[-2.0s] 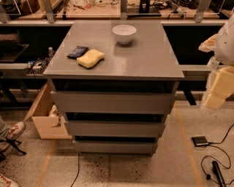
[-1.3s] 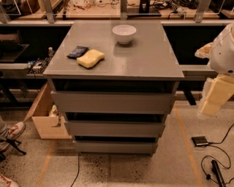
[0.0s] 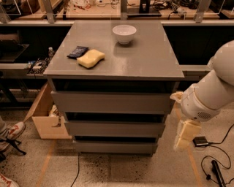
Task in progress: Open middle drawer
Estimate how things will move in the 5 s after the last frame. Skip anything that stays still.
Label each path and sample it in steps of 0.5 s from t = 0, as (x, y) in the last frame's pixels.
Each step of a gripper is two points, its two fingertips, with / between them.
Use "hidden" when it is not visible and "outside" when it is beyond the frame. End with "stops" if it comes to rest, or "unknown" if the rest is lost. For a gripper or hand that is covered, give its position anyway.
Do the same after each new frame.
robot gripper: (170, 97)/(178, 150) (165, 105)/(171, 156) (160, 113)/(164, 162) (154, 121)/(156, 167) (148, 125)/(148, 169) (143, 130)/(139, 171) (138, 128)/(131, 167) (138, 128)/(131, 166) (136, 124)/(130, 162) (134, 119)/(129, 156) (133, 117)/(128, 152)

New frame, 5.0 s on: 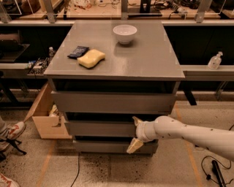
gray drawer: (114, 126) (114, 126) (114, 126) (114, 126) (114, 126) (114, 128) (114, 130) (114, 131) (114, 132) stops
robot gripper: (133, 117)/(128, 152) (133, 115)/(128, 148) (136, 114)/(129, 145) (137, 114)/(130, 145) (137, 116)/(131, 142) (136, 121)/(131, 138) (135, 127)/(132, 137) (137, 130)/(134, 140) (137, 132)/(135, 142) (138, 133)/(135, 143) (140, 135)/(137, 145)

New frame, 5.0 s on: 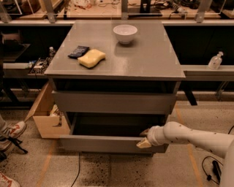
robot gripper: (140, 135)/(137, 145) (140, 135)/(137, 146) (141, 137)/(138, 148) (142, 139)/(139, 150) (143, 141)/(139, 151) (144, 142)/(140, 153) stops

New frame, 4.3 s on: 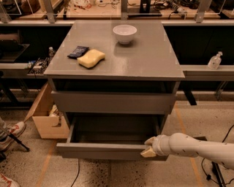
gray drawer: (113, 137) (113, 137) (113, 137) (113, 137) (113, 136) (113, 136) (113, 136) (113, 136) (113, 137) (113, 140) (113, 142)
robot gripper: (145, 143)/(141, 154) (145, 143)/(141, 154) (145, 142)/(141, 154) (147, 139)/(141, 153) (156, 130)/(142, 162) (156, 129)/(141, 162) (154, 130)/(140, 164) (150, 133)/(139, 165) (144, 140)/(139, 156) (144, 147)/(141, 160) (146, 151)/(142, 164)

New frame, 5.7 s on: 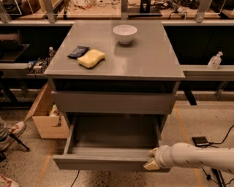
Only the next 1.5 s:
robot gripper: (148, 154)/(144, 167) (152, 149)/(145, 166) (160, 141)/(146, 174) (172, 138)/(155, 174)

